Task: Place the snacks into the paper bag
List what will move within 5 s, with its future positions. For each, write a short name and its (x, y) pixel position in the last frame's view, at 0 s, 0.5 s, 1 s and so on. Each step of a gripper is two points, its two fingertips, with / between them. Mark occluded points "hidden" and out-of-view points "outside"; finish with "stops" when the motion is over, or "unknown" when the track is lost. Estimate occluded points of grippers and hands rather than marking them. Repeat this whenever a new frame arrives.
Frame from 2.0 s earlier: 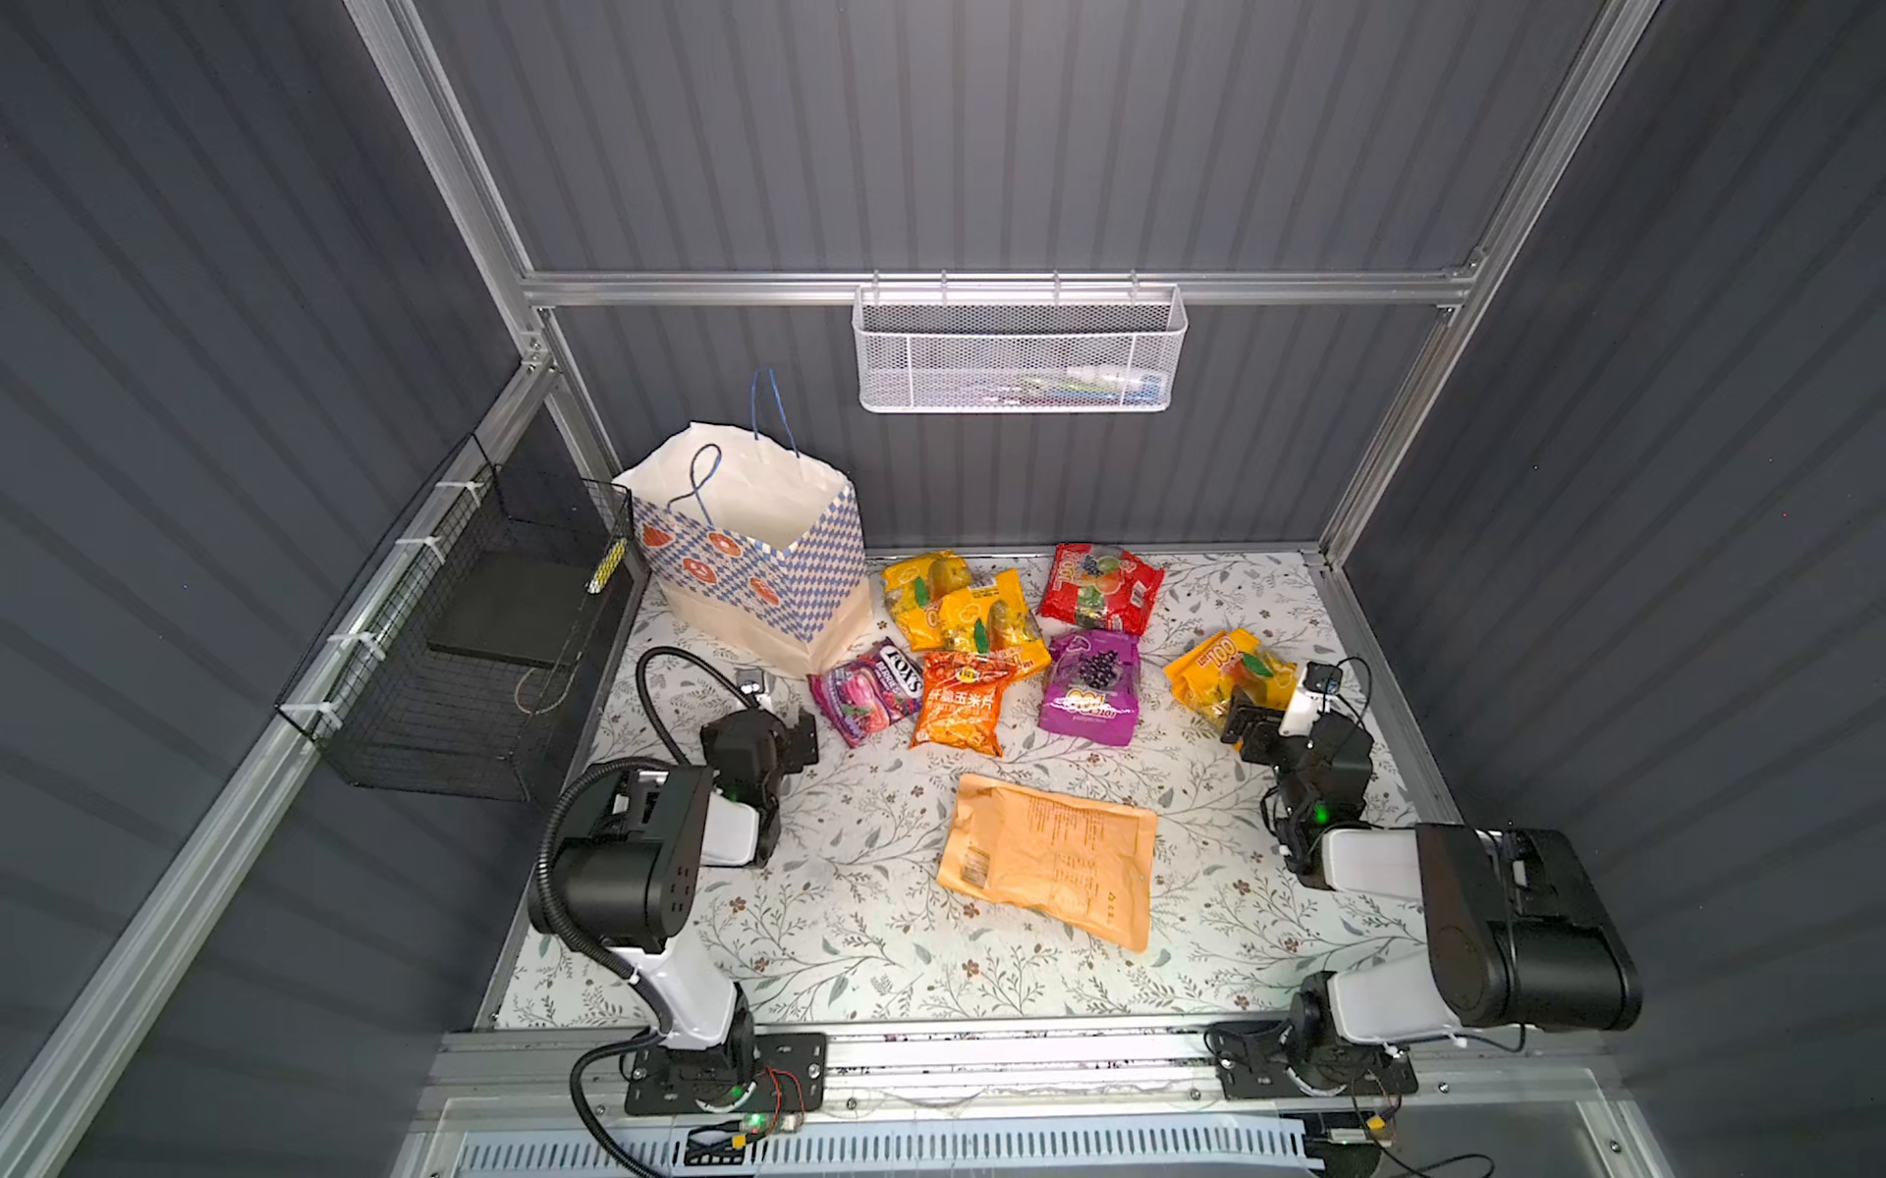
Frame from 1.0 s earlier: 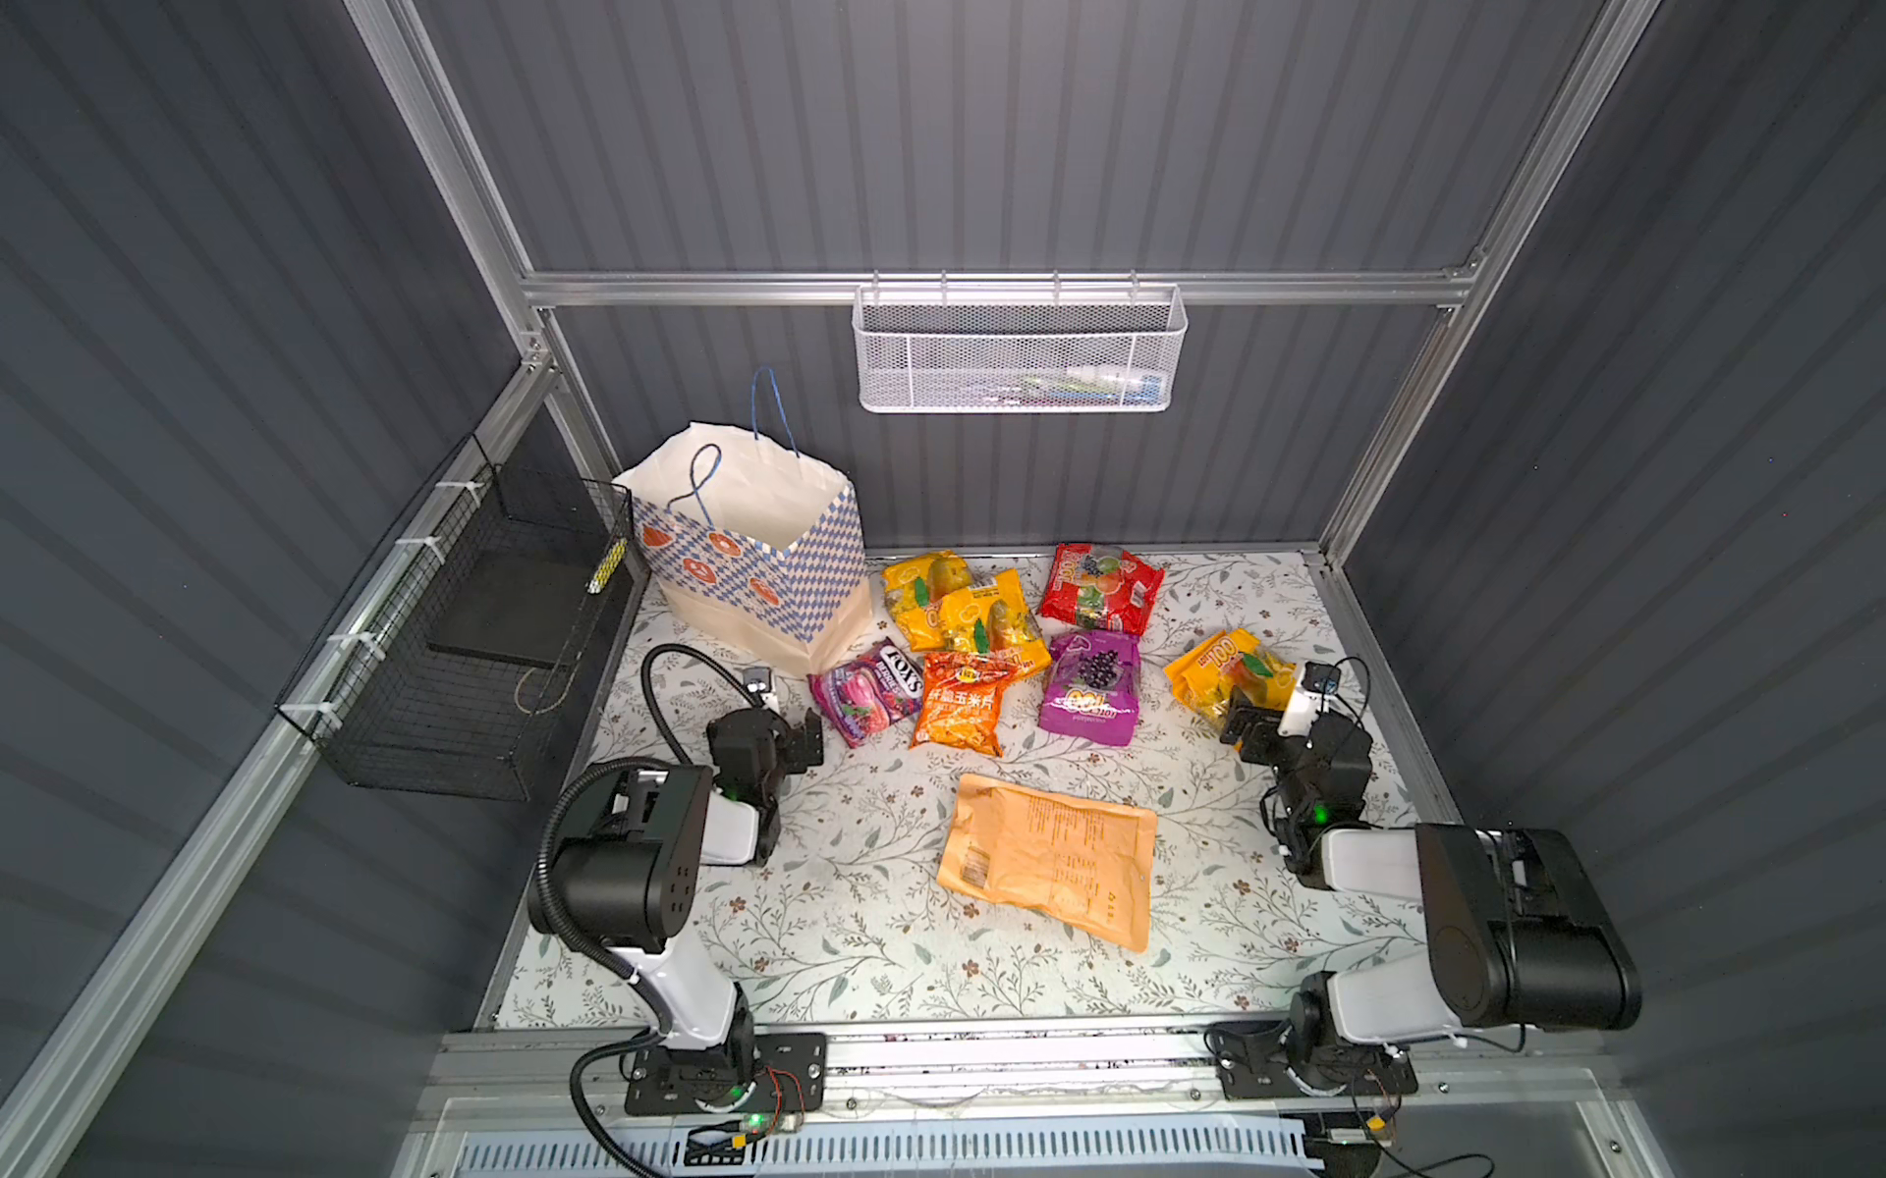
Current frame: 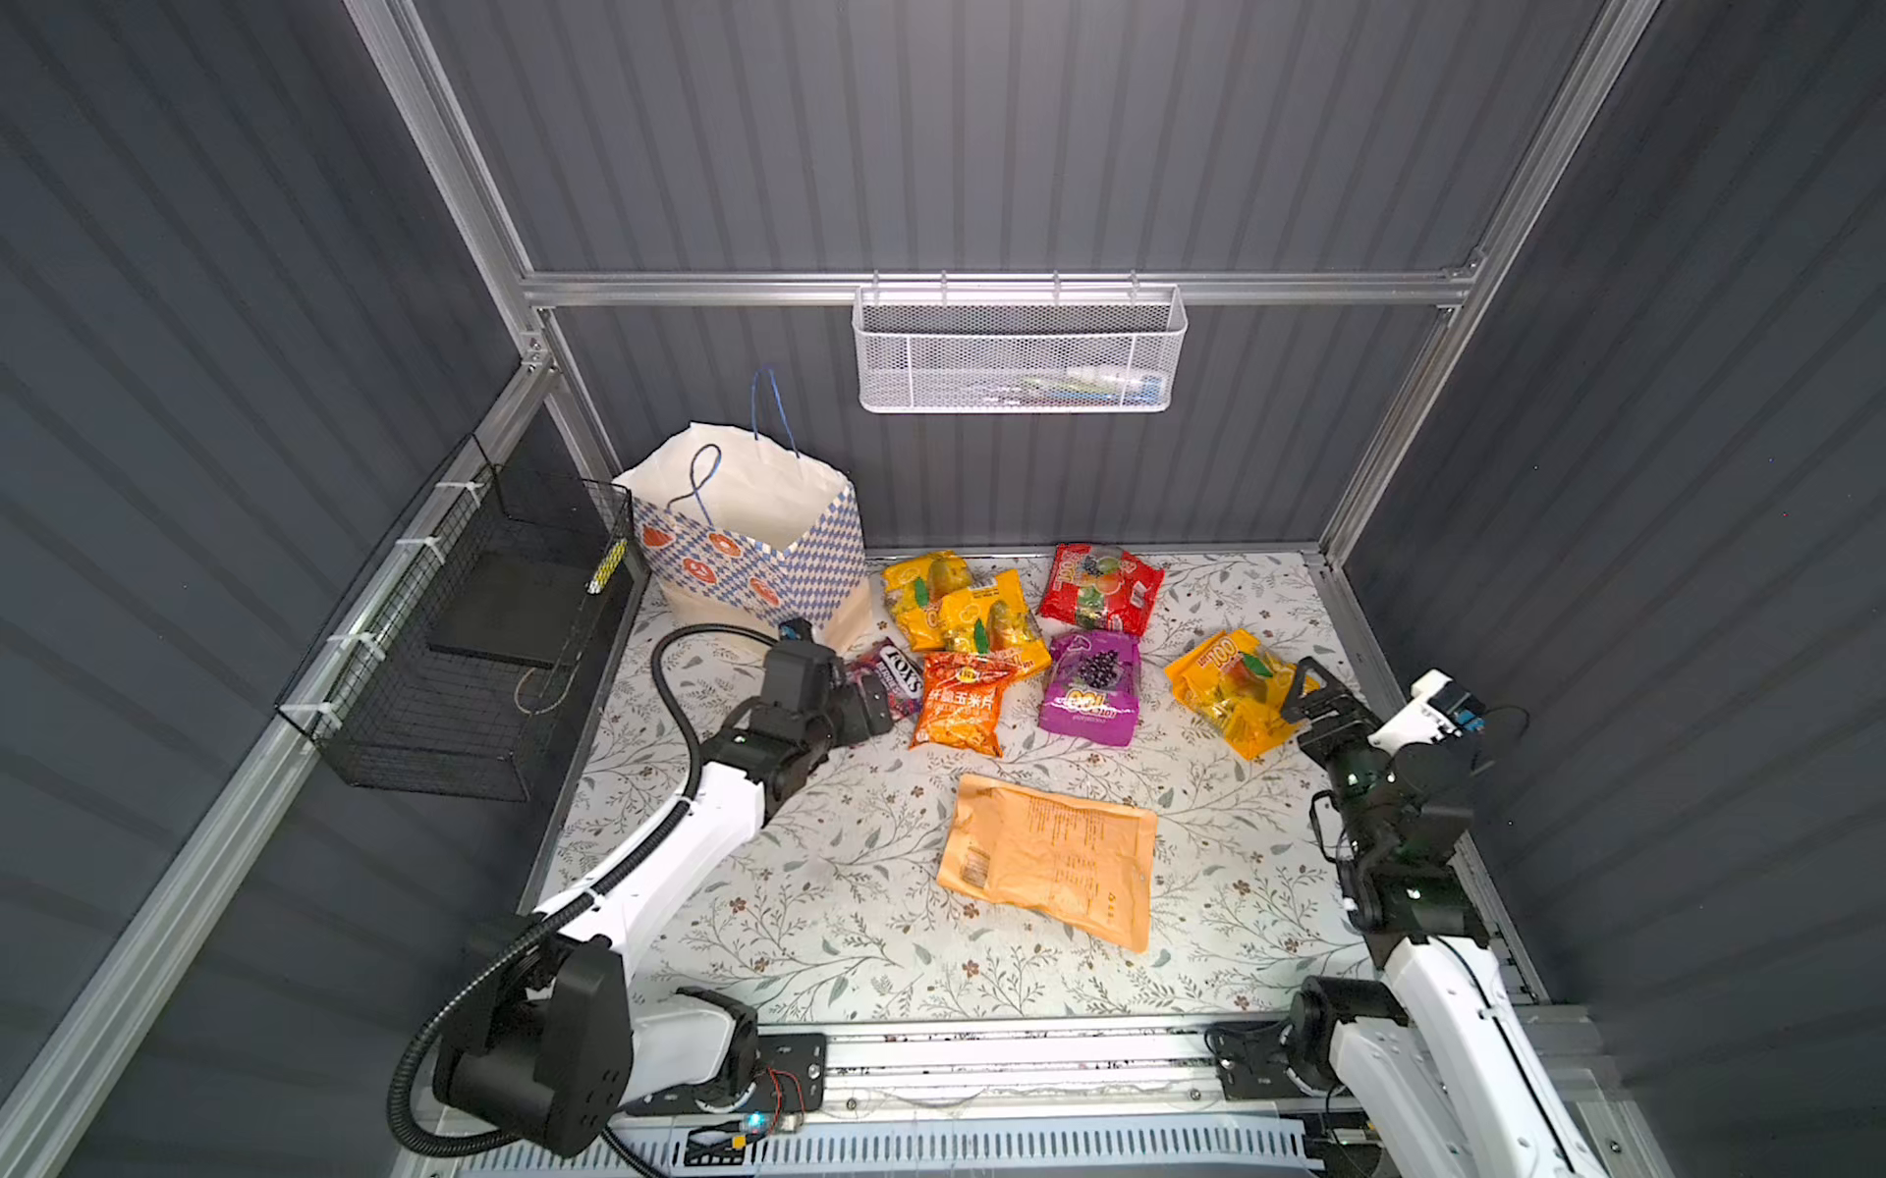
blue checkered paper bag: (754, 551) (754, 551) (755, 551) (762, 550) (770, 525) (765, 435) (811, 598) (813, 730) (808, 764) stops
left gripper: (887, 710)/(869, 677) (863, 596)/(837, 556) (785, 505)/(756, 474) (765, 509)/(741, 487) (755, 501)/(744, 489) (724, 480)/(716, 468) (737, 613)/(731, 601) (739, 747)/(733, 736) (736, 781)/(730, 770) stops
right gripper: (1285, 710)/(1305, 660) (1155, 803)/(1134, 753) (1117, 867)/(1084, 810) (1104, 885)/(1068, 823) (1117, 878)/(1079, 813) (1119, 881)/(1081, 813) (1109, 893)/(1068, 824) (1069, 941)/(1027, 883) (1016, 948)/(975, 854) (972, 916)/(919, 819) (972, 854)/(928, 792)

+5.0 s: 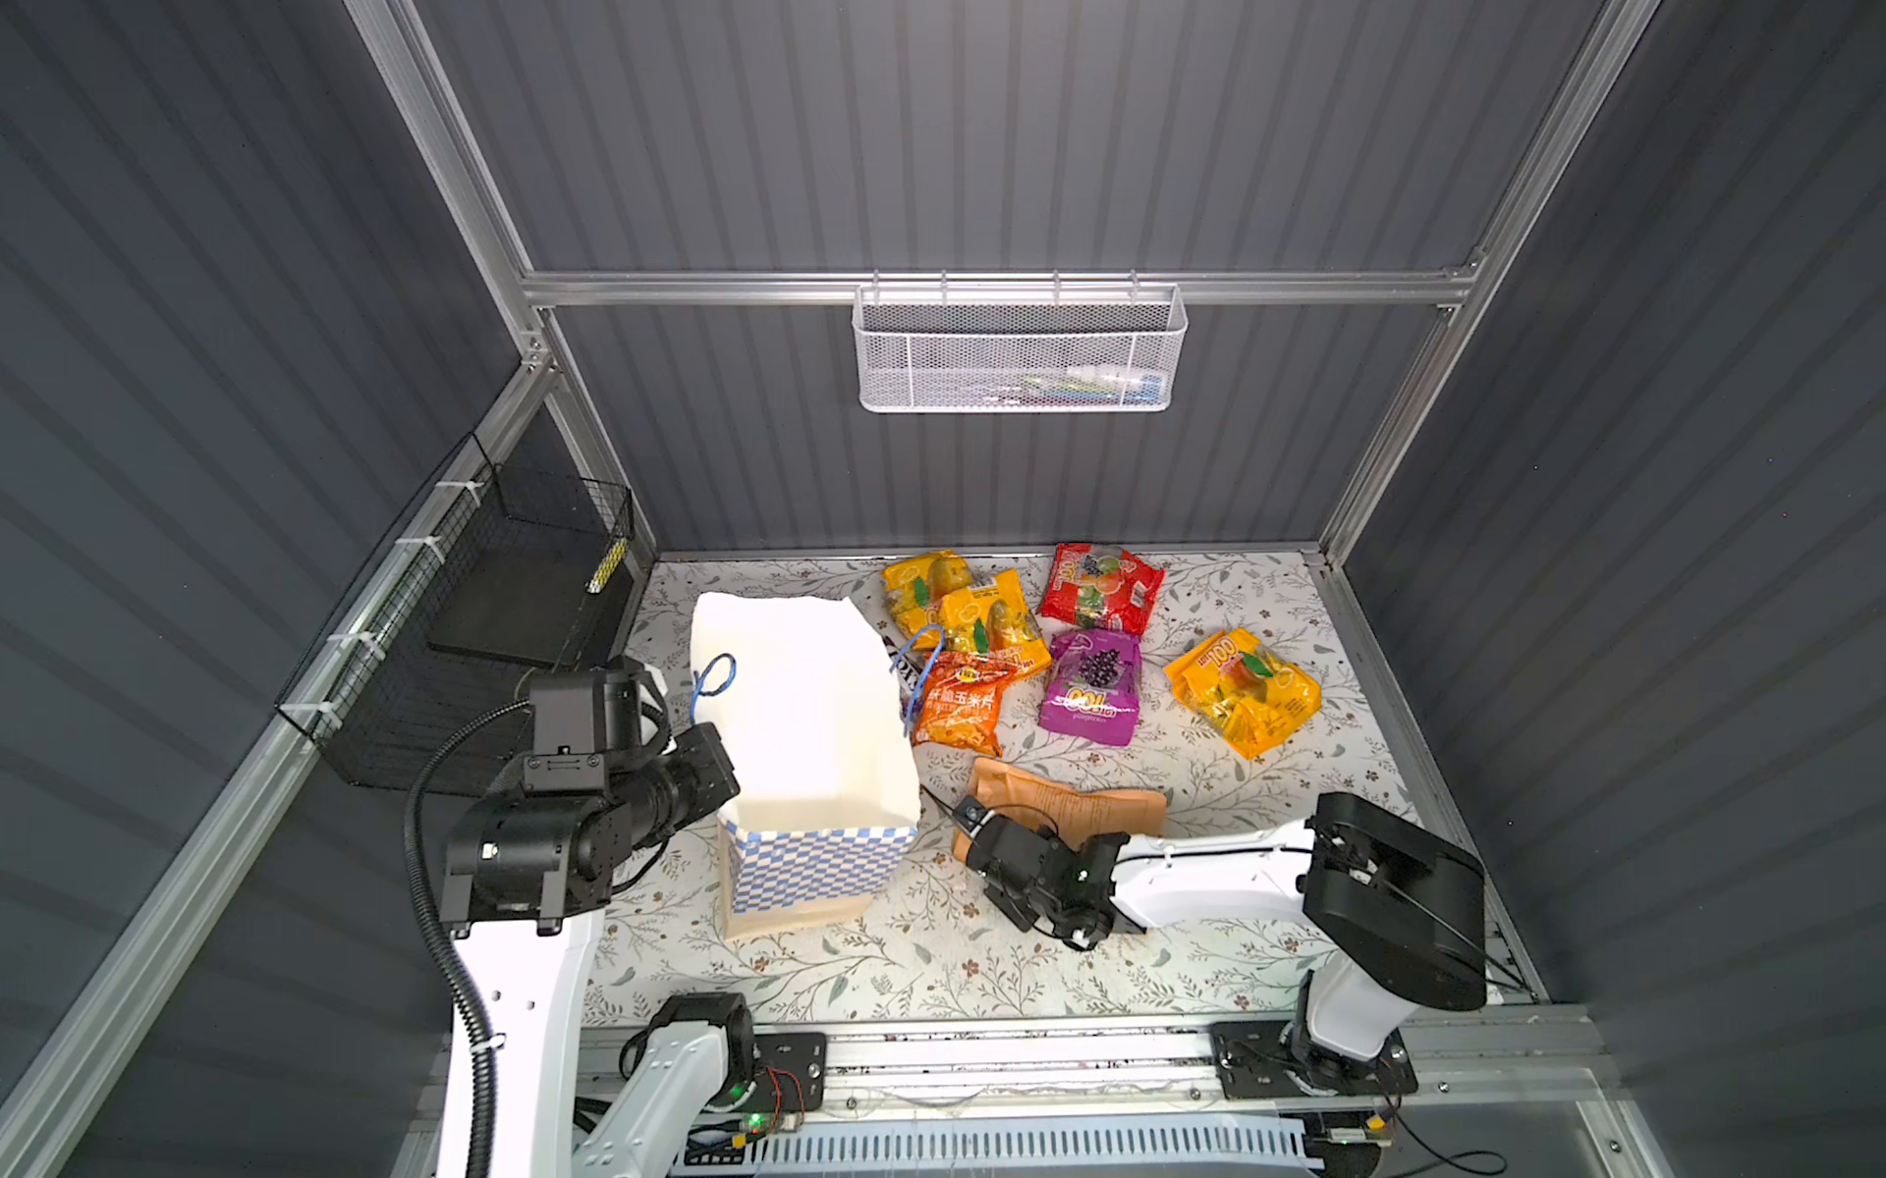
blue checkered paper bag: (805, 760) (807, 748) (837, 716) (862, 710) (869, 714) stops
large tan snack pouch: (1061, 839) (1061, 839) (1088, 768) (1129, 693) (1076, 676) (1000, 674) (923, 672) (917, 686) (916, 705) (870, 724) (865, 730)
left gripper: (734, 775)/(728, 763) (737, 772)/(731, 760) (759, 737)/(755, 728) (789, 728)/(786, 719) (798, 731)/(795, 723) stops
right gripper: (972, 854)/(928, 792) (1002, 825)/(987, 807) (1068, 768)/(1063, 755) (1124, 686)/(1121, 674) (1071, 656)/(1069, 645) (991, 640)/(990, 630) (912, 625)/(912, 616) (908, 646)/(908, 636) (924, 673)/(916, 656) (950, 679)/(899, 639) (960, 645)/(908, 613)

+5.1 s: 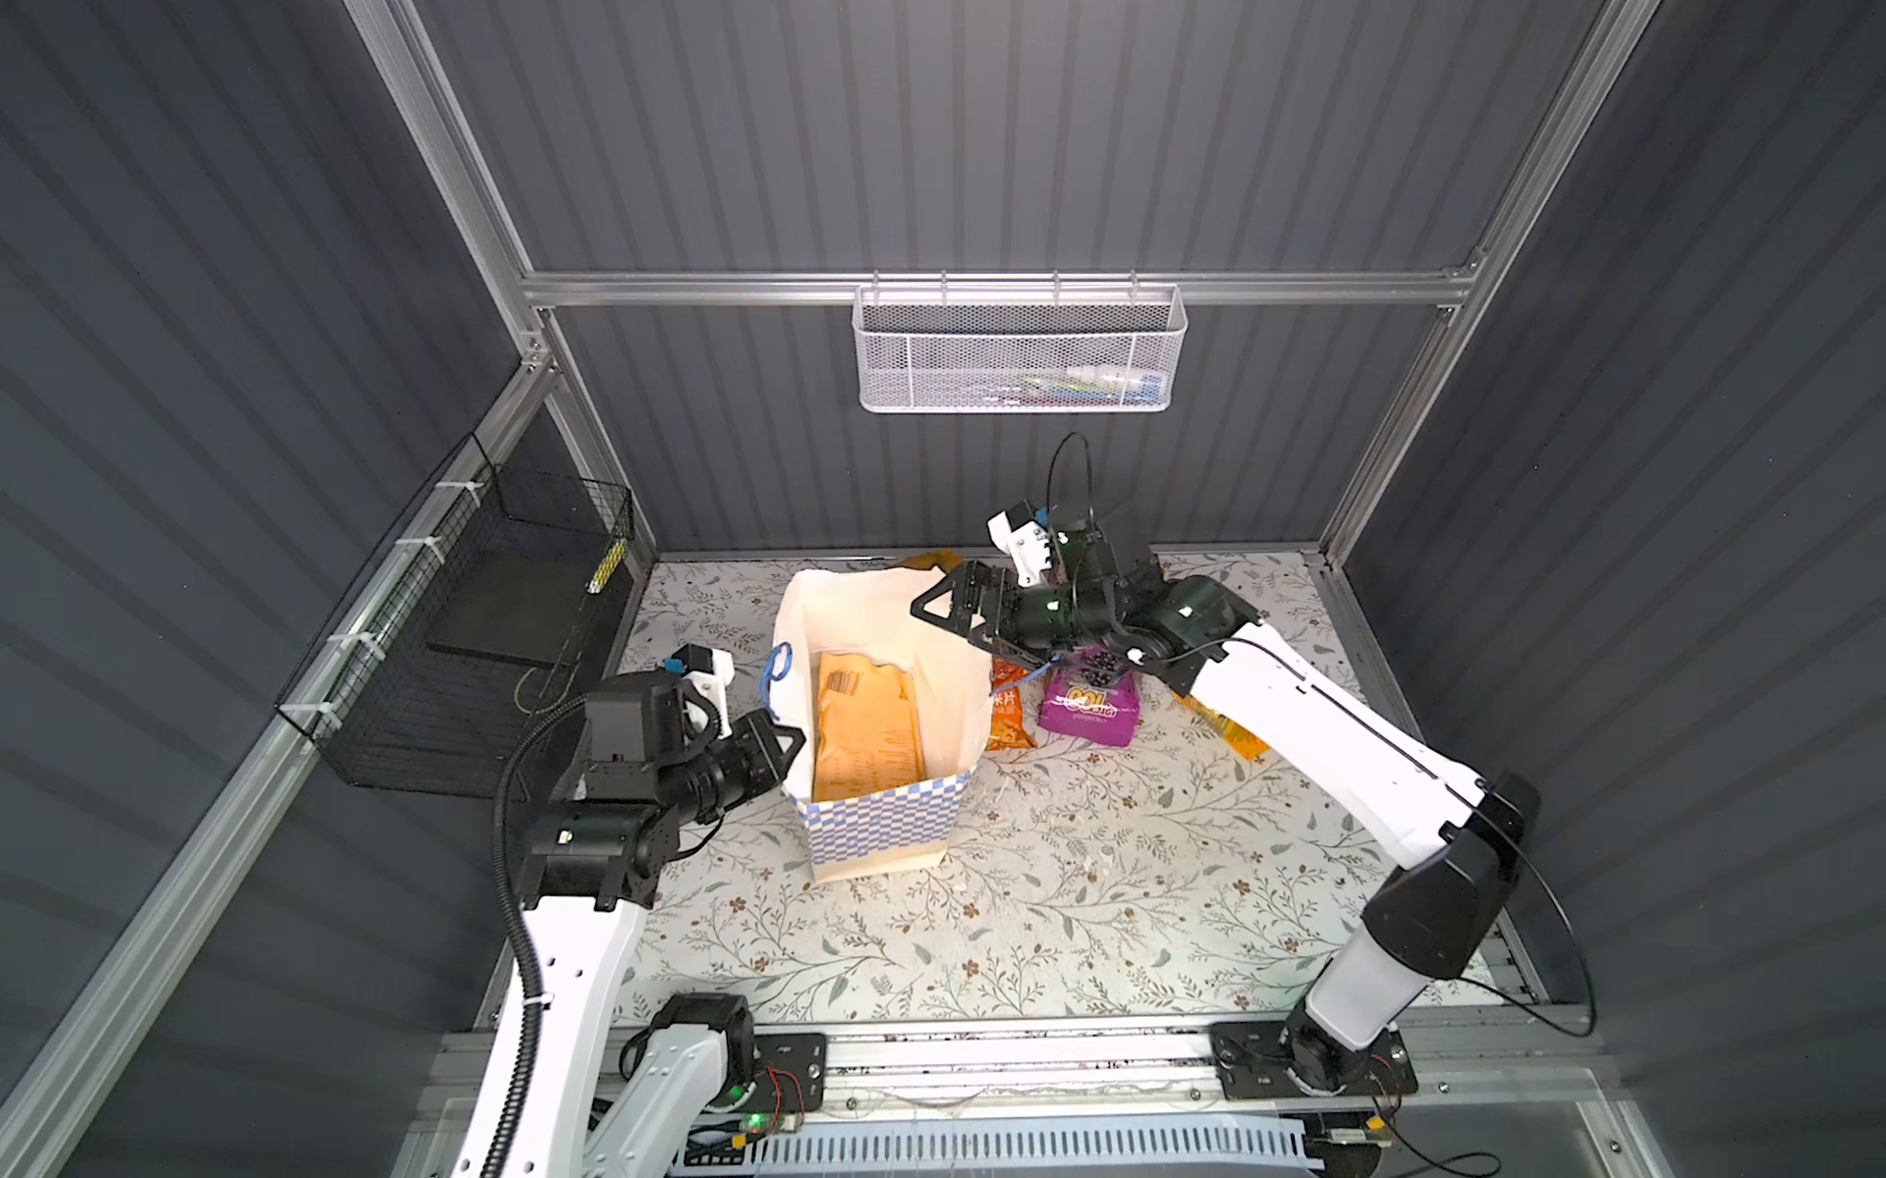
blue checkered paper bag: (878, 722) (886, 729) (908, 735) (913, 740) (902, 748) (898, 748) (896, 747) (897, 746) (886, 752) (878, 760) (880, 767)
large tan snack pouch: (866, 730) (864, 738) (888, 745) (908, 756) (912, 770) (918, 771) (918, 768) (903, 766) (859, 770) stops
yellow mango candy packet: (1244, 692) (1244, 692) (1244, 692) (1242, 692) (1238, 692) (1236, 692) (1235, 678) (1203, 609) (1090, 572) (926, 651) (893, 685)
left gripper: (805, 742)/(802, 733) (812, 747)/(809, 738) (829, 749)/(826, 741) (835, 754)/(833, 745) (833, 760)/(830, 751) (831, 759)/(828, 750) (831, 757)/(828, 748) (826, 760)/(823, 751) (807, 773)/(804, 764) stops
right gripper: (961, 636)/(911, 607) (1000, 602)/(968, 563) (1164, 640)/(1139, 596) (1253, 700)/(1225, 650) (1263, 728)/(1240, 677) (1257, 717)/(1251, 687) (1256, 692)/(1253, 678) (1215, 636)/(1213, 624) (1106, 611)/(1106, 599) (949, 677)/(949, 665) (905, 701)/(905, 688)

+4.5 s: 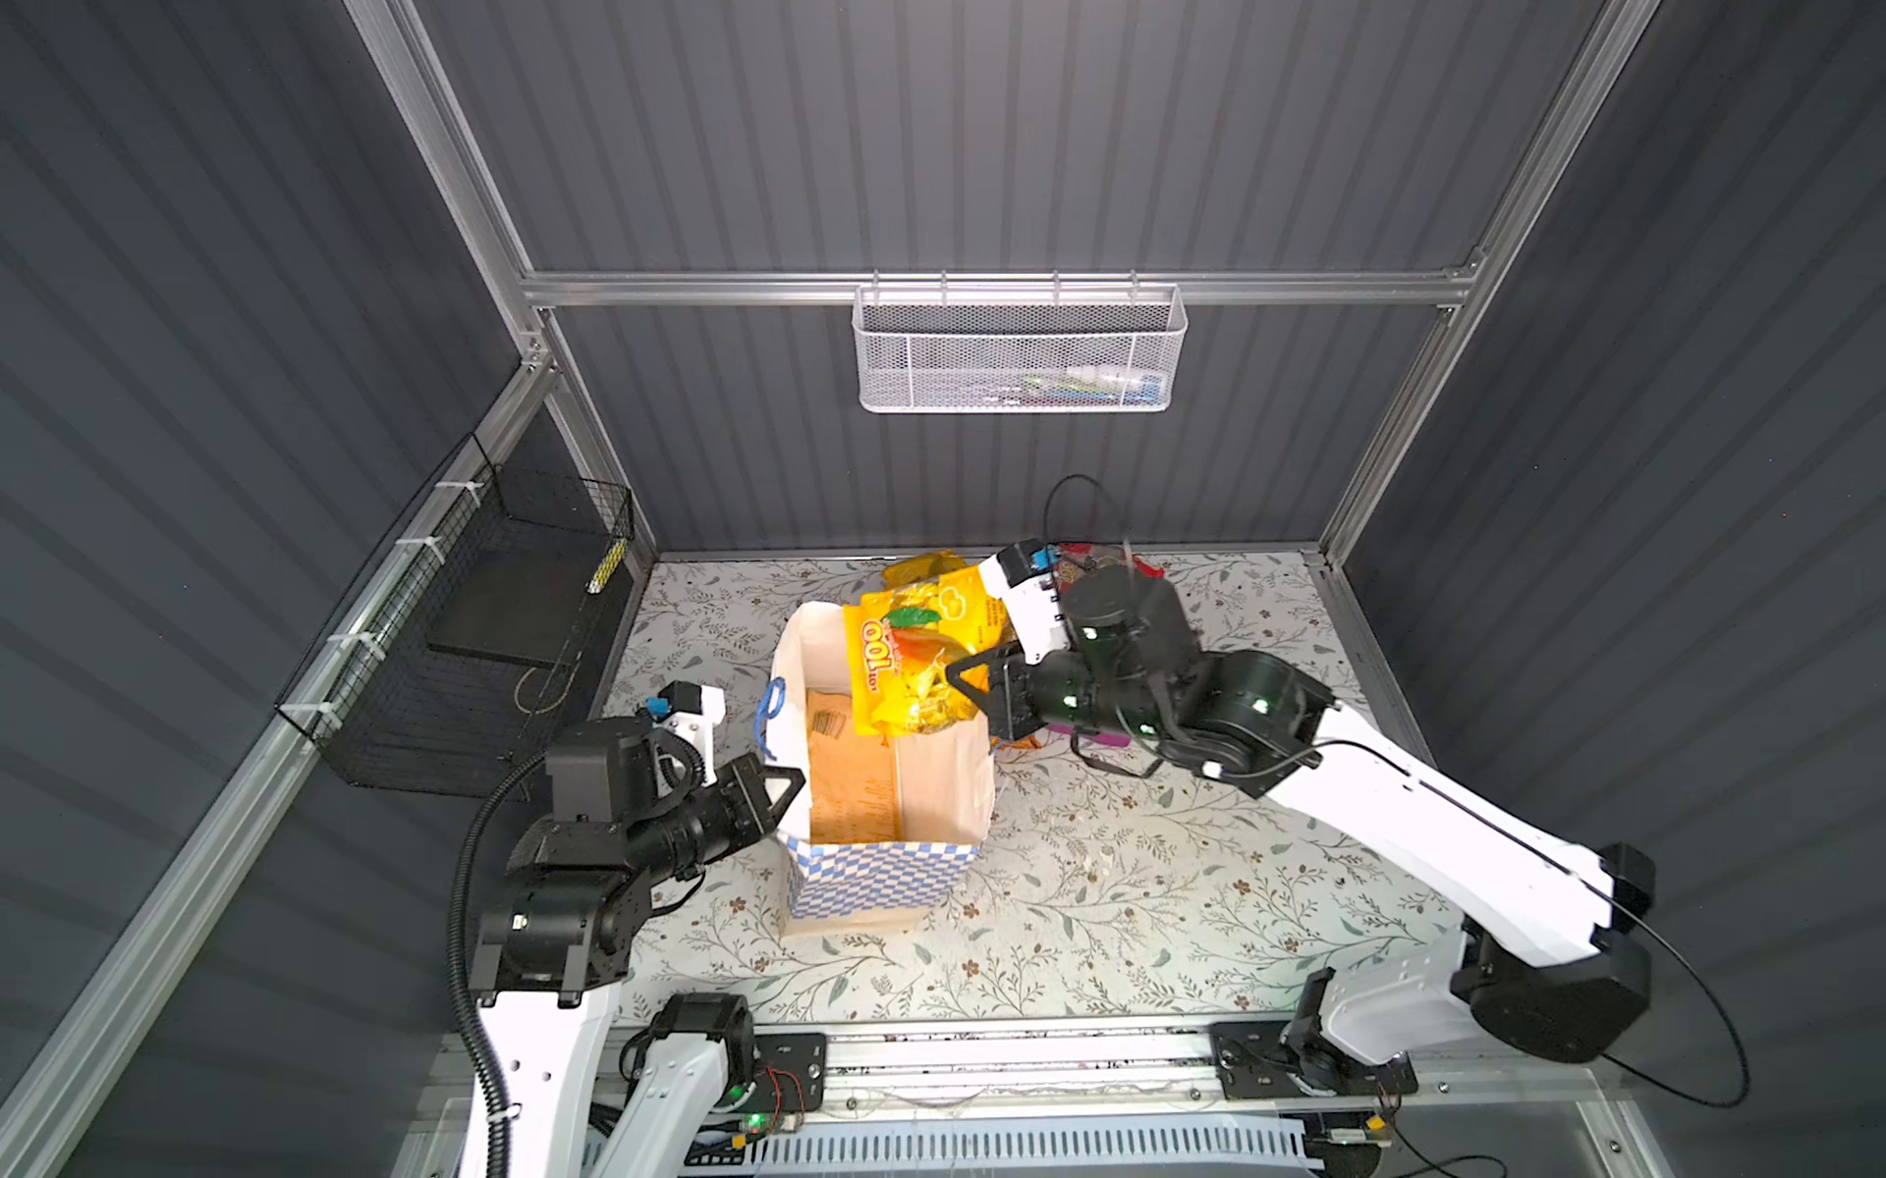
yellow mango candy packet: (925, 651) (893, 685) (860, 719) (858, 733) (876, 765) stops
right gripper: (949, 677)/(949, 666) (905, 701)/(905, 688) (860, 724)/(860, 710) (851, 732)/(851, 707) (858, 726)/(816, 686) (973, 711)/(931, 664) (1116, 702)/(1089, 655) (1143, 721)/(1125, 686) (1005, 710)/(990, 677) (1049, 715)/(1035, 681) (1108, 701)/(1094, 664)

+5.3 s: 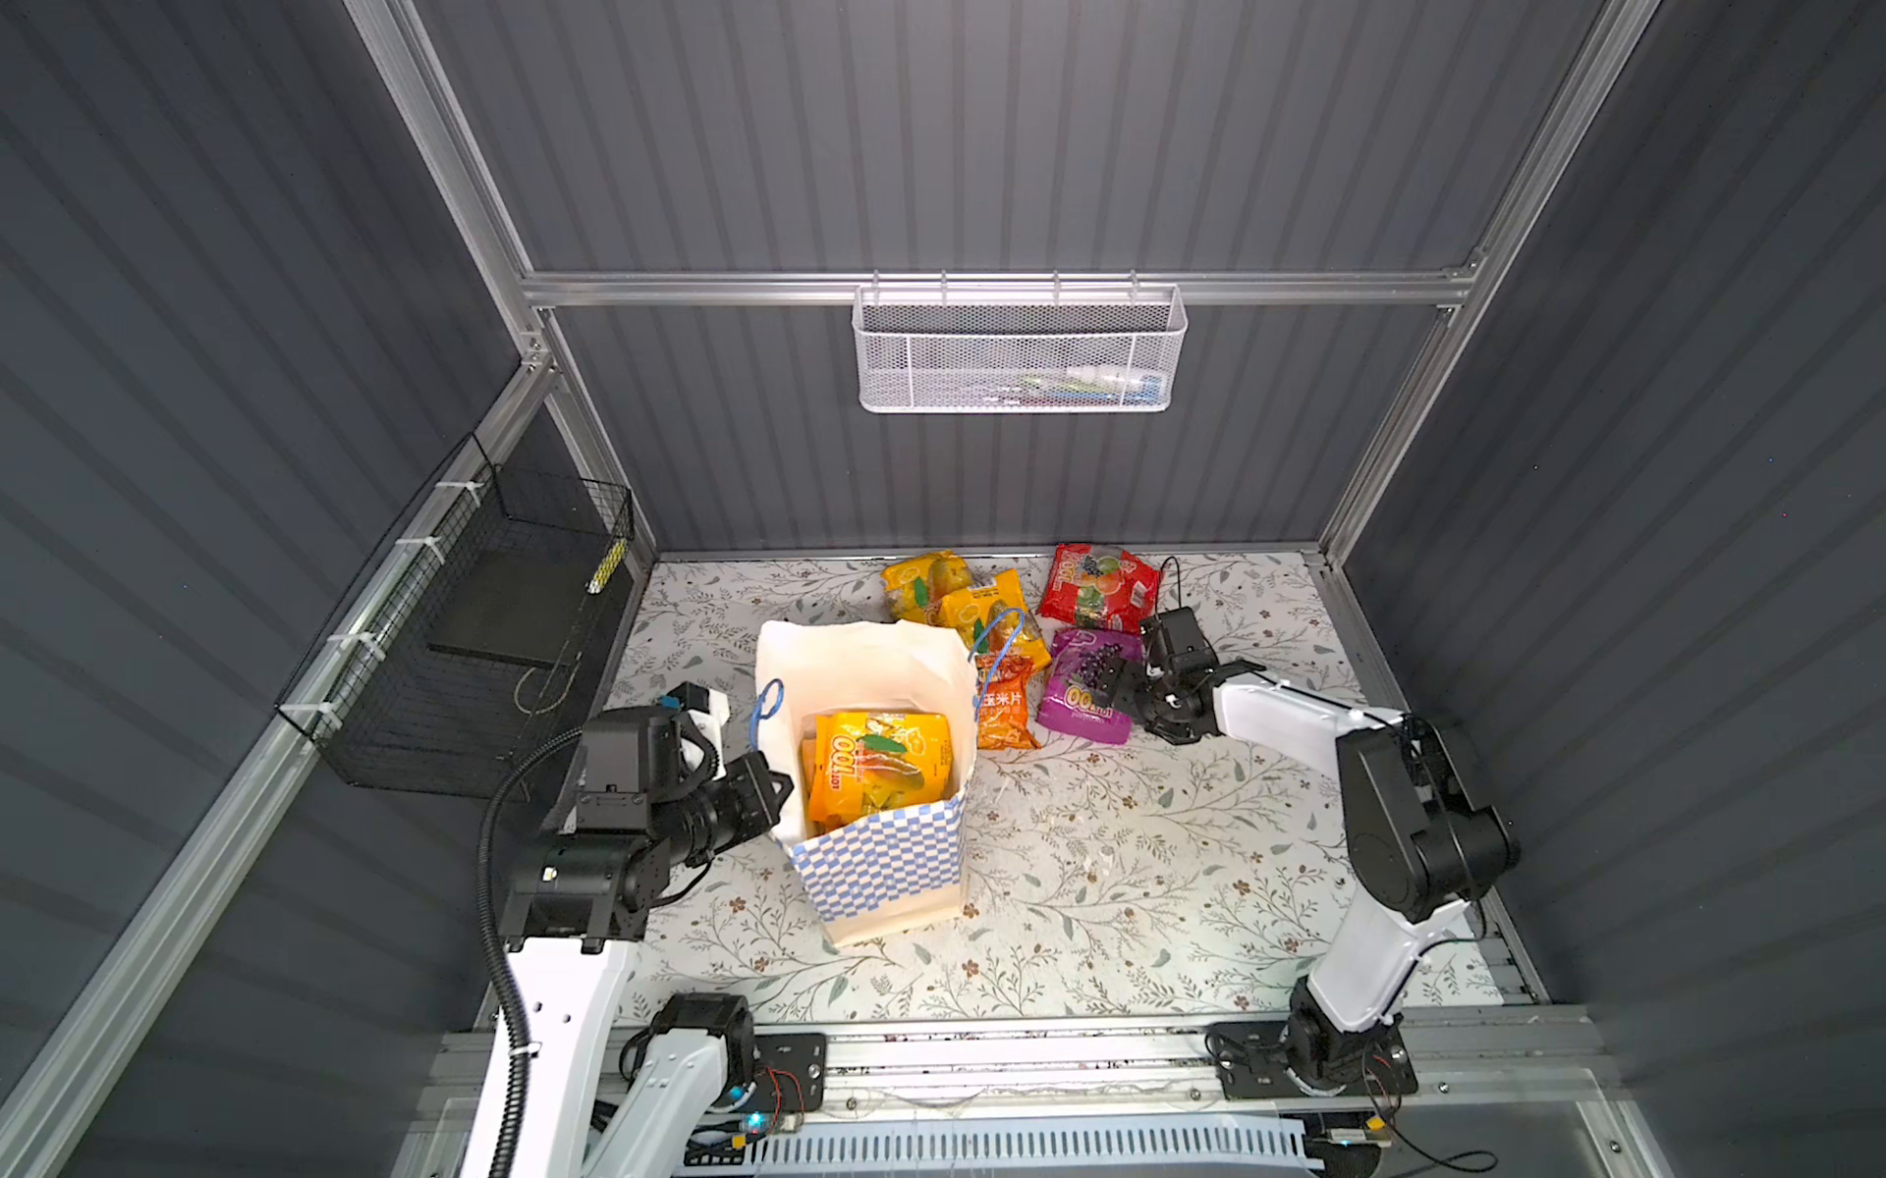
purple grape candy packet: (1090, 683) (1090, 680) (1108, 692) (1093, 595) (959, 664) (868, 689) (836, 686) (838, 730) (856, 787) (869, 833) (868, 833)
right gripper: (1108, 701)/(1090, 666) (1114, 698)/(1111, 680) (1126, 701)/(1123, 689) (1105, 613)/(1105, 601) (974, 674)/(974, 662) (888, 694)/(888, 683) (857, 691)/(857, 680) (852, 723)/(843, 703) (863, 760)/(838, 726) (877, 787)/(836, 738) (986, 700)/(955, 656)

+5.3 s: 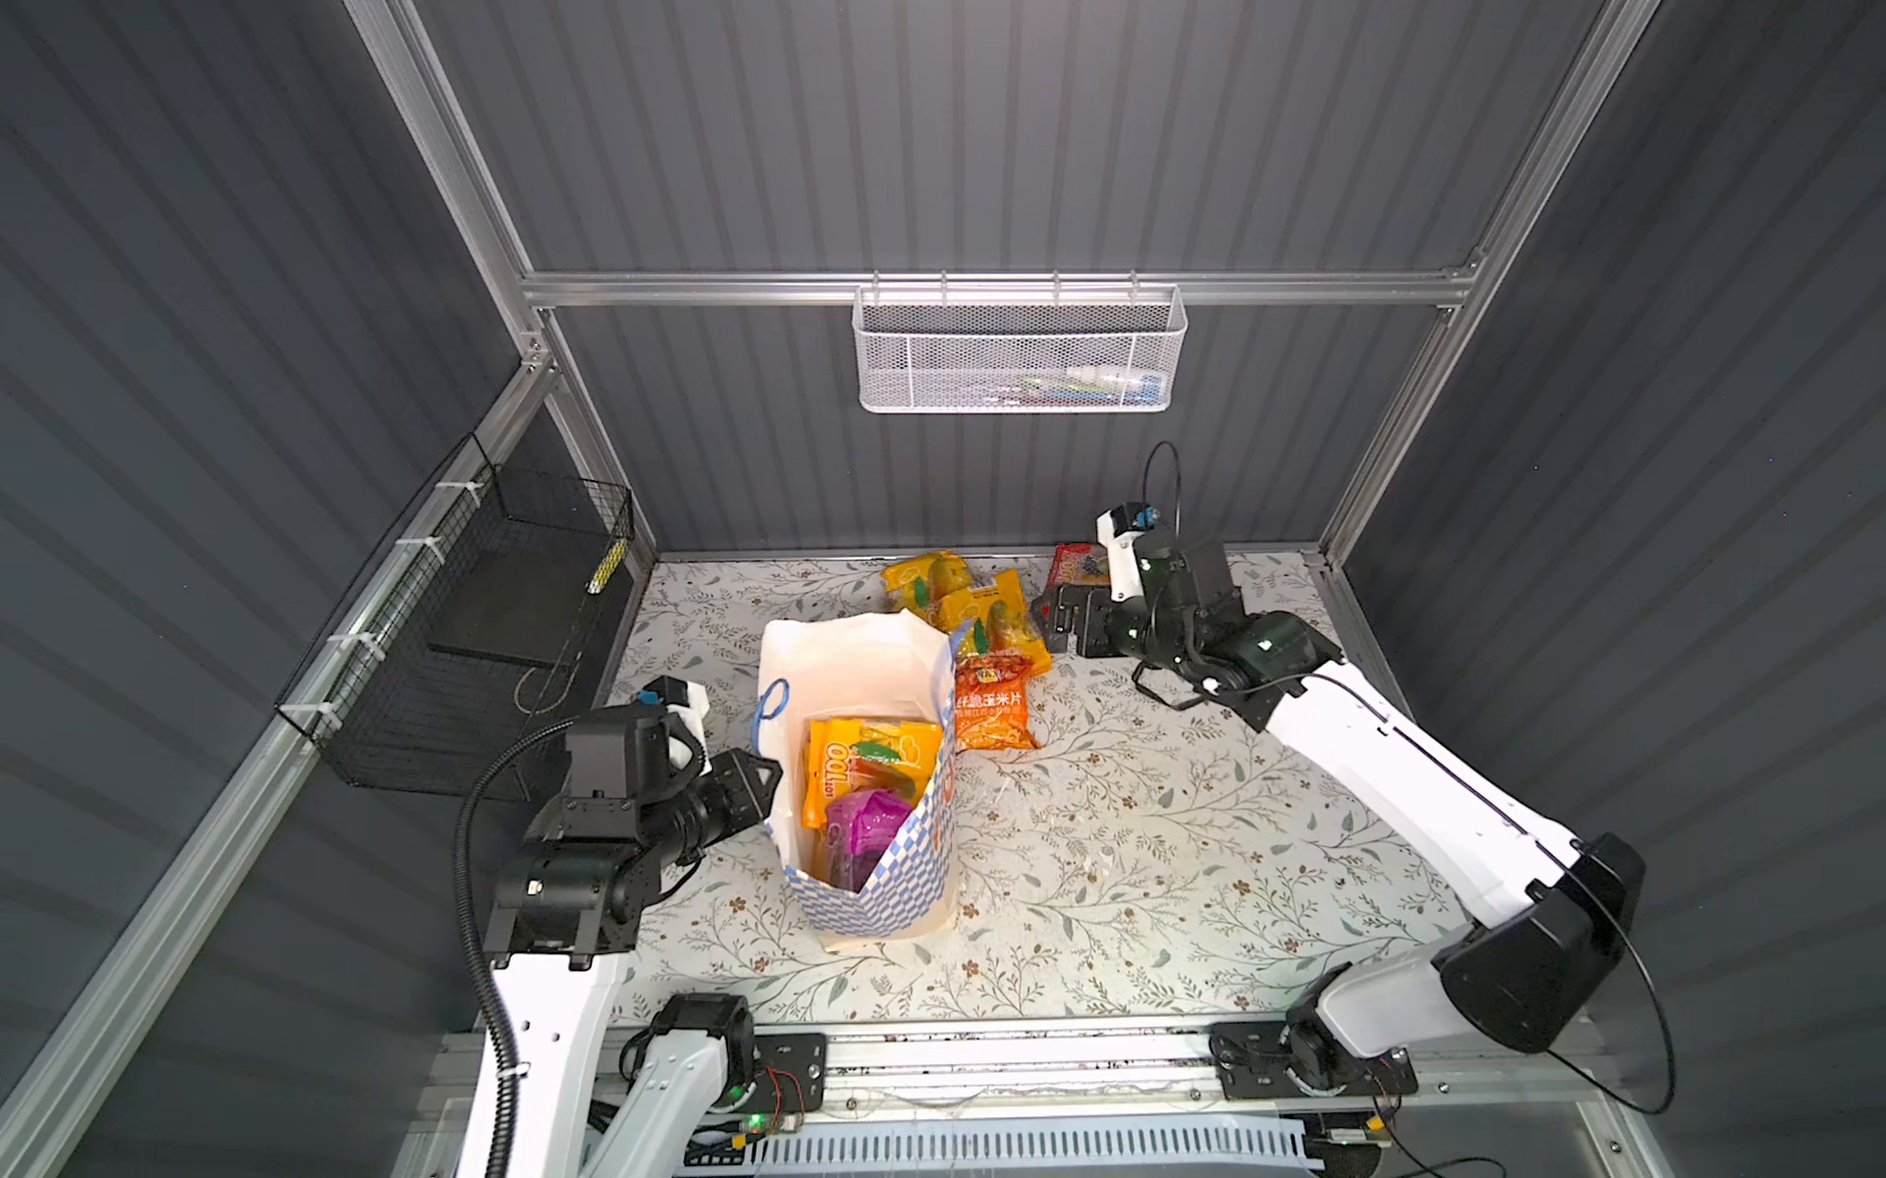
red candy packet: (1099, 589) (1099, 589) (1099, 589) (1099, 589) (1097, 589) (1098, 594) (1112, 613) (1133, 629) (1155, 607) (1097, 572) (1034, 539)
right gripper: (1055, 645)/(1031, 604) (1130, 624)/(1105, 590) (1150, 621)/(1120, 584) (1154, 617)/(1123, 577) (1146, 607)/(1127, 580) (1142, 607)/(1136, 592) (1152, 613)/(1149, 602) (1164, 615)/(1161, 603) (1164, 598)/(1161, 586) (1099, 549)/(1097, 537) (1028, 509)/(1028, 498)

